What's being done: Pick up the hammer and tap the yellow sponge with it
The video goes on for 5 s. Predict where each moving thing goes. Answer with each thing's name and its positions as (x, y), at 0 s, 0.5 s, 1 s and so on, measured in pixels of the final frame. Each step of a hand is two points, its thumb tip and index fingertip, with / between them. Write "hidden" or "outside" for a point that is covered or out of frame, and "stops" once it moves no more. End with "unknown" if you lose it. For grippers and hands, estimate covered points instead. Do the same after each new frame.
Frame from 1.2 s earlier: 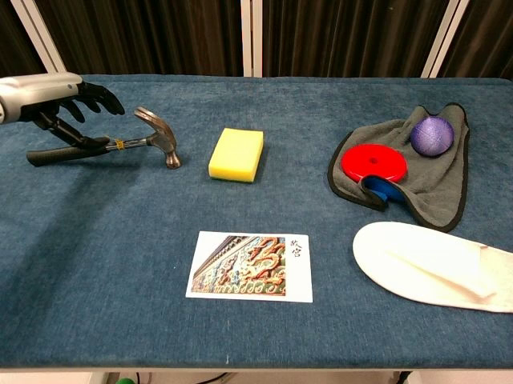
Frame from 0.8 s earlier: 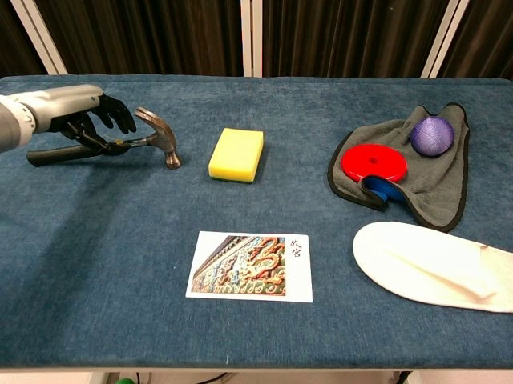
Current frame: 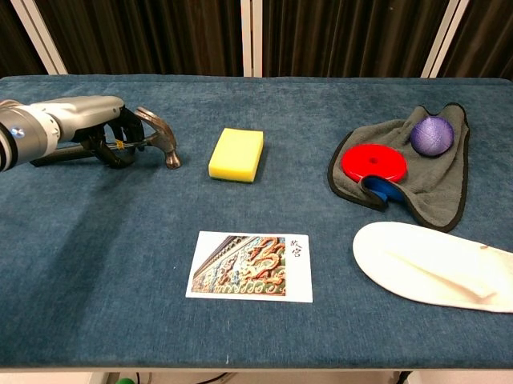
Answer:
claw hammer with black handle: (112, 146) (112, 146) (112, 145) (111, 137) (126, 108) (161, 95) (183, 115) (185, 108) (156, 111) (119, 117) (115, 132)
black and silver robot hand: (131, 162)/(142, 149) (133, 159)/(142, 153) (135, 152)/(143, 155) (132, 147)/(141, 150) (147, 123)/(160, 123) (179, 113)/(196, 111) (199, 134)/(213, 134) (201, 130)/(215, 127) (173, 131)/(186, 127) (137, 134)/(150, 130) (123, 114)/(129, 95)

